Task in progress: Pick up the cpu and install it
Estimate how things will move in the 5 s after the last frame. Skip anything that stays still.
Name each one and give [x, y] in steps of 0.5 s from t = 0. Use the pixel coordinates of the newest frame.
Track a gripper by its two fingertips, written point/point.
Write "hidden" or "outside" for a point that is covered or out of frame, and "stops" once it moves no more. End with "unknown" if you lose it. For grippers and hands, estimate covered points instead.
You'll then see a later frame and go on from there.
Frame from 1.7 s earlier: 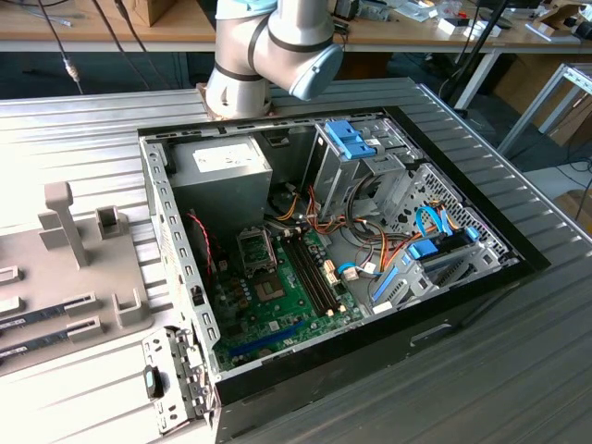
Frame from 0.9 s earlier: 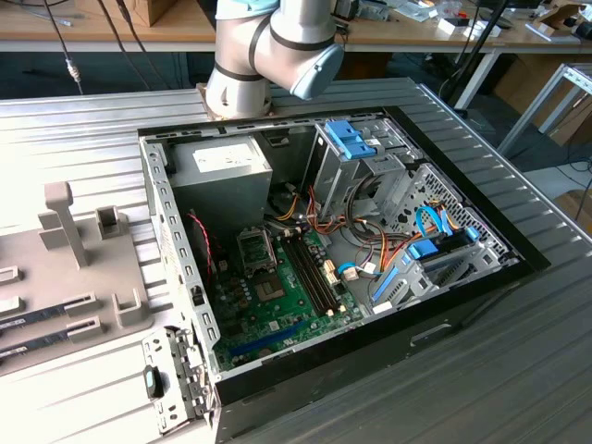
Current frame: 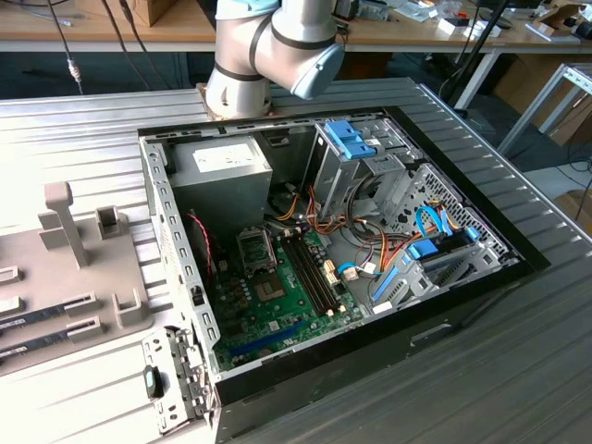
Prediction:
gripper: outside outside outside outside outside outside outside [1, 38]/outside [14, 38]/outside [31, 38]/outside [41, 38]/outside

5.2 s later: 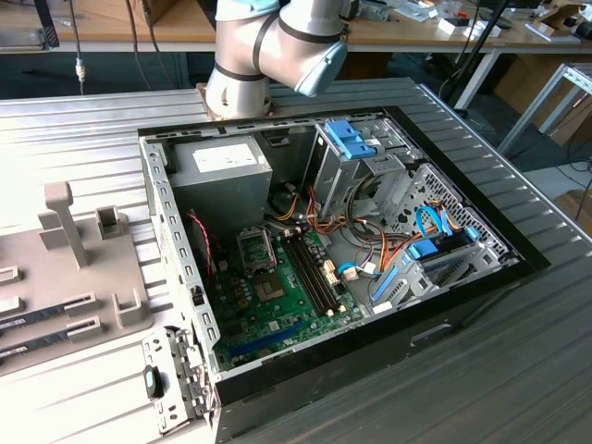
silver CPU chip: [19, 39] [29, 39] [38, 39] [47, 40] [56, 40] [65, 40] [74, 40] [83, 40] [92, 41] [102, 41] [112, 41]
gripper: [46, 38]/outside [56, 38]/outside [66, 38]/[8, 41] [75, 38]/[18, 41] [83, 38]/[28, 41] [90, 38]/[36, 41] [100, 38]/[47, 41] [108, 38]/[55, 41] [116, 38]/[64, 41] [124, 39]/[73, 41] [132, 39]/[82, 41]

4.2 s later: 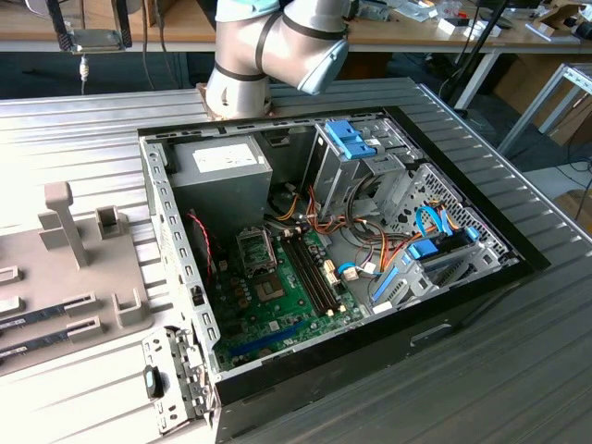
silver CPU chip: [96, 41] [106, 41] [116, 41] [126, 41] [133, 41] [140, 41] [146, 42] [154, 42] [162, 46] [170, 51] [176, 56]
gripper: [119, 39]/[68, 41] [127, 39]/[76, 41] [135, 39]/[85, 41] [146, 39]/[98, 42] [153, 39]/[105, 42] [160, 39]/[113, 42] [166, 39]/[120, 42] [174, 40]/[128, 43] [183, 44]/[138, 46] [189, 49]/[145, 52] [195, 54]/[151, 57]

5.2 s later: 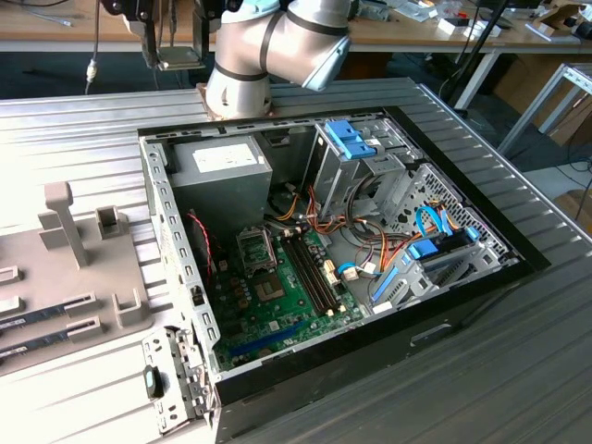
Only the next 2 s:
silver CPU chip: [179, 58] [179, 62] [180, 66] [181, 70] [181, 74]
gripper: [197, 56]/[153, 59] [199, 61]/[156, 64] [200, 65]/[157, 69] [200, 69]/[157, 73] [200, 72]/[157, 76]

